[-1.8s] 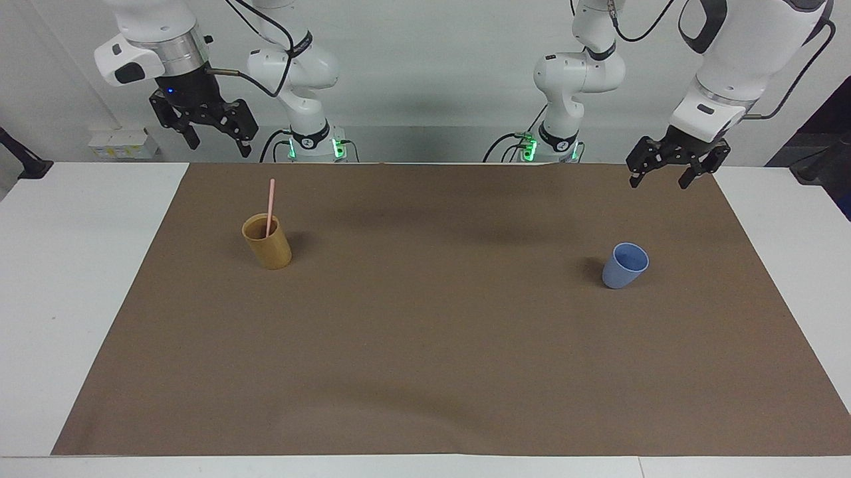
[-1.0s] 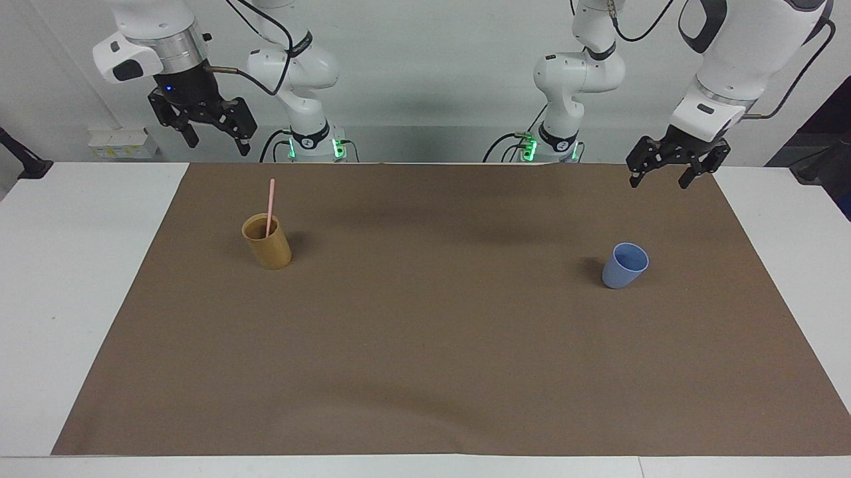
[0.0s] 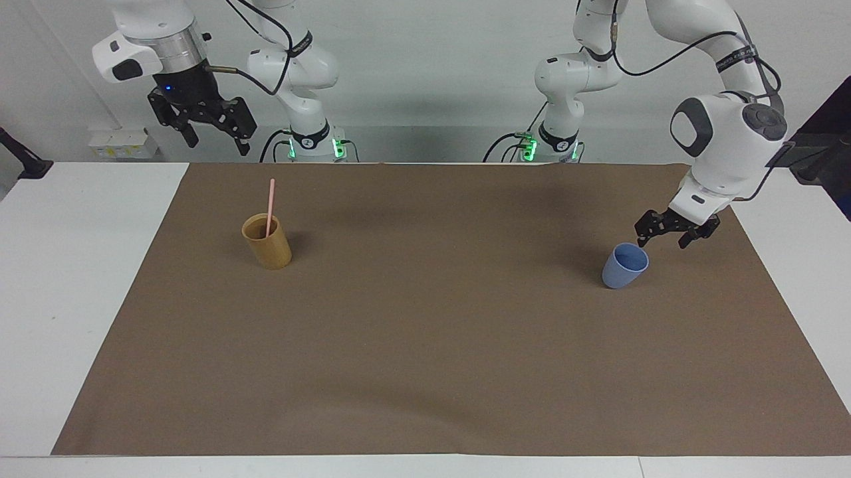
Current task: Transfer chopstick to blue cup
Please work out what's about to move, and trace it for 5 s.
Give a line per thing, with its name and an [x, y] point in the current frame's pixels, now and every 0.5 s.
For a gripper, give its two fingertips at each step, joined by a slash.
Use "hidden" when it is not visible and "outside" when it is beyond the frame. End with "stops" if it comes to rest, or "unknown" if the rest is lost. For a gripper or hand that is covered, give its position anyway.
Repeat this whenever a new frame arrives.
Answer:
blue cup: [625, 266] [625, 266] [625, 266] [626, 265] [618, 264] [545, 257] [481, 253] stops
robot's left gripper: [644, 244]/[683, 244] [637, 257]/[673, 257] [637, 263]/[652, 263] [645, 264]/[647, 264] [607, 260]/[608, 260] [522, 247]/[524, 247] [495, 255]/[497, 255] [489, 256]/[503, 255] [485, 233]/[523, 232] [569, 206]/[612, 209] [611, 184]/[657, 186]
robot's right gripper: [196, 145]/[244, 152] [195, 144]/[243, 152] [195, 144]/[244, 151] [195, 142]/[243, 149] [196, 142]/[244, 149] [196, 142]/[244, 149] [196, 142]/[244, 150] [196, 142]/[244, 150] [196, 142]/[244, 150] [213, 154]/[257, 162] [236, 172]/[276, 179]

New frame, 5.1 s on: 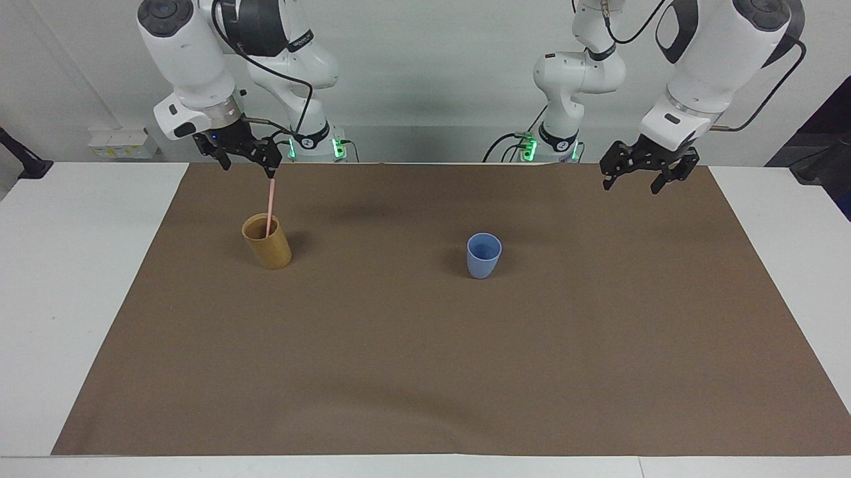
pink chopstick: [270, 220] [270, 220] [268, 223] [266, 223] [267, 205] [262, 178] [290, 163] [370, 157] [428, 159] [452, 167] [490, 189]
robot's left gripper: [613, 182]/[659, 184] [630, 176]/[676, 178] stops
robot's right gripper: [242, 175]/[281, 182] [254, 184]/[287, 190] [268, 188]/[276, 189] [266, 184]/[269, 185] [264, 159]/[268, 160] [257, 131]/[261, 132] [287, 112]/[290, 113] [365, 104]/[367, 105] [431, 109]/[433, 110] [484, 132]/[486, 134] [501, 153]/[503, 155]

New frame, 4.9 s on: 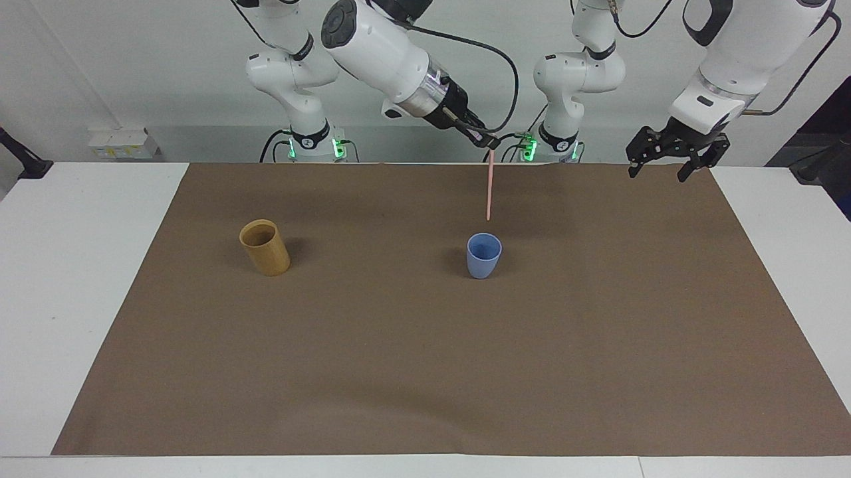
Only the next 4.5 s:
pink chopstick: [491, 183] [487, 215] [485, 227] [484, 233] [482, 237] [481, 242] [495, 239] stops
robot's right gripper: [501, 149]/[503, 151] [493, 176]/[495, 179] [493, 191]/[495, 194] [492, 194]/[493, 197] [489, 199]/[491, 201] [483, 198]/[492, 211] [462, 202]/[484, 224] [381, 200]/[414, 213] [287, 171]/[328, 175] [243, 158]/[290, 162]

